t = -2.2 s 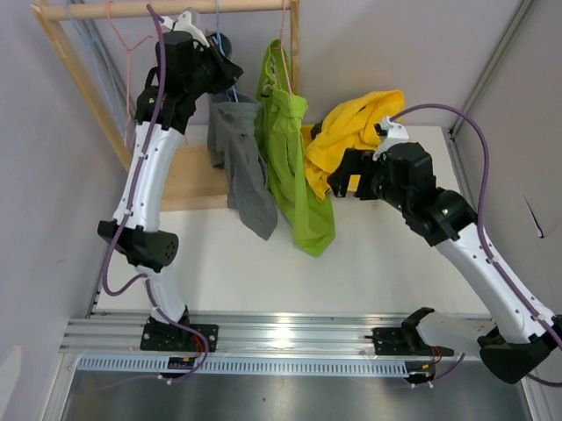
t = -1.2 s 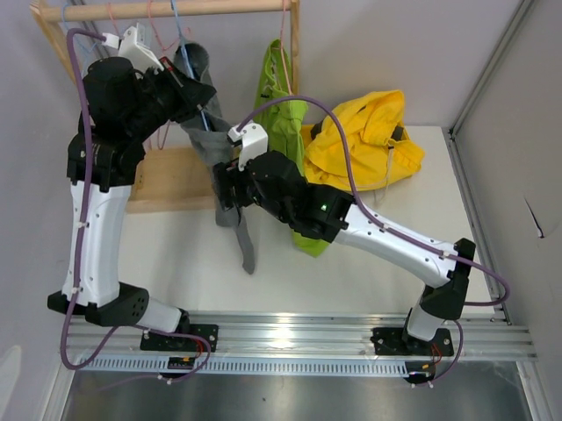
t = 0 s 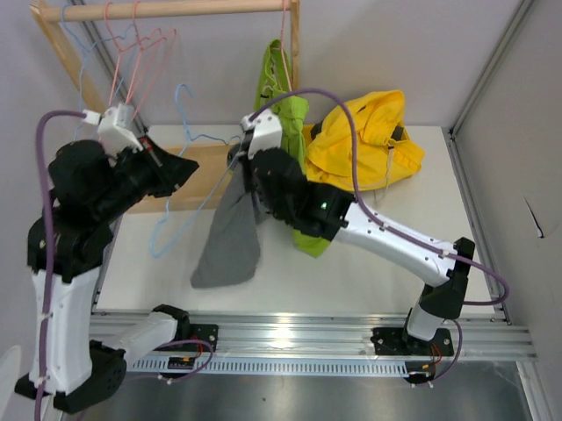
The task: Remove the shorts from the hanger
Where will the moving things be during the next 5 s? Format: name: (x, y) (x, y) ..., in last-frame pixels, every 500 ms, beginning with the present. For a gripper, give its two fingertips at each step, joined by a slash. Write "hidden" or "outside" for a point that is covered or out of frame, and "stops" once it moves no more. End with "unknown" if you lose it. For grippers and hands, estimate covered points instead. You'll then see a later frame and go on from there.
grey shorts: (234, 224) (256, 245) (283, 292) (309, 322) (371, 253) (433, 185) (476, 135) (417, 158) (444, 97) (418, 173) (382, 299)
blue wire hanger: (189, 171) (176, 132) (183, 98) (190, 67) (194, 69) (199, 70) stops
robot's left gripper: (196, 163)/(196, 163) (177, 124)/(177, 124) (203, 76)/(203, 76) (187, 49)/(187, 49) (195, 48)/(195, 48) (182, 81)/(211, 69) (171, 118)/(201, 110) (190, 149)/(217, 145) (195, 155)/(223, 154) (202, 166)/(229, 166) (199, 171)/(225, 173)
robot's right gripper: (244, 160)/(245, 160) (257, 264)/(258, 264) (291, 319)/(292, 318) (312, 275)/(313, 274) (323, 259)/(324, 258) (411, 166)/(412, 166) (507, 65)/(508, 64) outside (476, 11)/(476, 11) (448, 87)/(448, 86) (390, 251)/(391, 250)

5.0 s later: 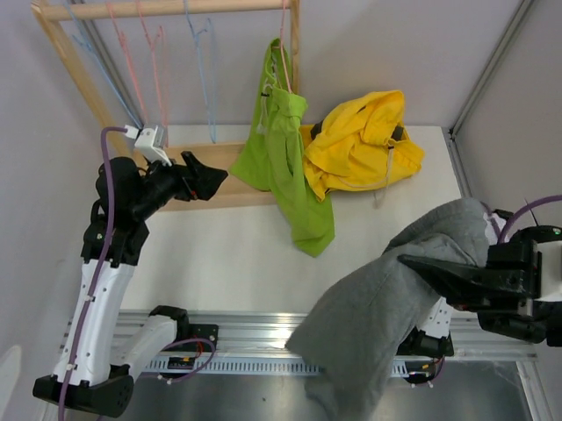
grey shorts: (391, 303) (304, 268) (342, 135) (377, 138) (419, 143) (465, 152) (409, 92) (369, 117) (370, 127) (365, 120) (364, 118)
green shorts: (284, 156) (284, 156) (293, 149) stops
pink wire hanger: (283, 54) (283, 54) (291, 60) stops
robot's left gripper: (199, 170)/(226, 172) (196, 174)/(223, 175) (194, 177)/(222, 180) (196, 177)/(224, 179) (198, 177)/(226, 179) (206, 179)/(233, 181) (208, 180)/(235, 183) (206, 172)/(234, 173) (212, 115)/(241, 115) (260, 71)/(287, 64) (283, 62)/(307, 52)
robot's right gripper: (401, 258)/(401, 256) (267, 192)/(268, 192) (348, 56)/(349, 56) (359, 58)/(360, 57) (464, 53)/(465, 53) (512, 35)/(514, 36) outside (344, 84)/(373, 89) (365, 95)/(396, 104) (353, 159)/(383, 165) (357, 179)/(388, 183)

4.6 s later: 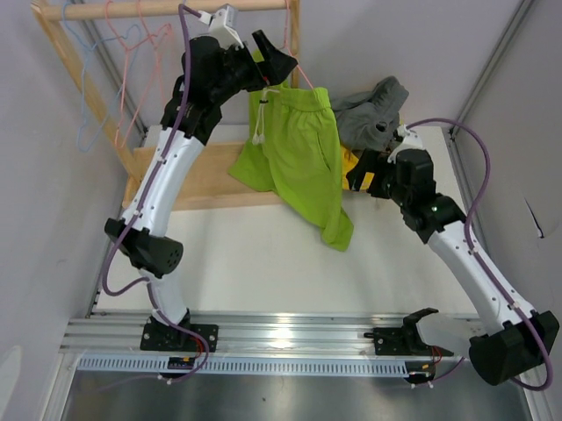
green shorts: (295, 147) (295, 147) (280, 142) (276, 136) (276, 125) (271, 134) (254, 119) (249, 123) (250, 127) (249, 127) (248, 142)
pink wire hanger: (291, 59) (291, 59) (287, 53) (283, 48) (273, 48) (278, 57) (255, 52) (248, 54) (244, 54) (243, 56) (240, 78)
robot's left gripper: (268, 68)/(295, 61) (287, 62)/(310, 52) (302, 63)/(302, 63) (299, 59)/(299, 59) (290, 53)/(290, 53) (287, 66)/(287, 66) (269, 63)/(269, 63) (264, 64)/(264, 64) (257, 62)/(257, 62) (256, 62)/(256, 62) (250, 61)/(250, 61)
robot's right gripper: (350, 174)/(380, 179) (357, 181)/(388, 185) (350, 192)/(379, 195) (292, 171)/(324, 161) (274, 146)/(291, 141) (274, 205)/(281, 202) (266, 228)/(304, 214) (267, 154)/(296, 150) (261, 184)/(266, 183) (269, 183)/(269, 183) (276, 238)/(276, 238)

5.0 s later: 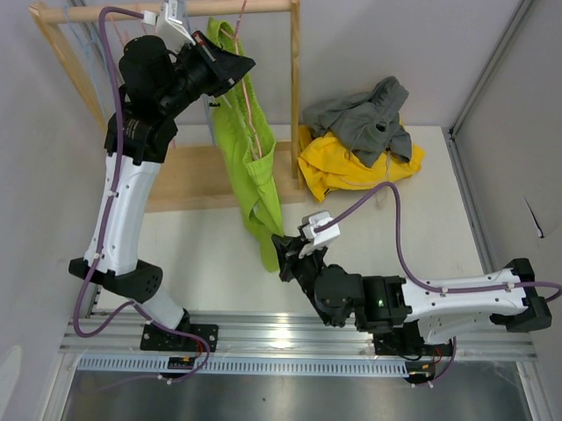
green shorts: (246, 140) (268, 162) (286, 190) (338, 161) (391, 121) (382, 133) (375, 139) stops
pink wire hanger: (241, 77) (228, 82) (216, 139) (217, 164) (227, 108) (231, 81) (238, 65) (252, 64) (246, 66) (249, 65) (255, 65)
robot's left gripper: (250, 60)/(250, 60) (236, 56)/(236, 56) (224, 129)/(224, 129) (227, 166)/(227, 166) (237, 88)/(237, 88) (238, 48)/(238, 48) (232, 66)/(249, 51) (215, 56)/(235, 38) (185, 133)/(210, 127) (164, 214)/(195, 210) (158, 226)/(190, 222)
robot's right gripper: (274, 235)/(274, 235) (278, 235)/(278, 235) (301, 150)/(301, 150) (357, 62)/(357, 62) outside (369, 30)/(369, 30) (337, 90)/(362, 98) (375, 36)/(409, 46) (381, 149)/(416, 145) (398, 212)/(431, 213) (398, 228)/(432, 230)

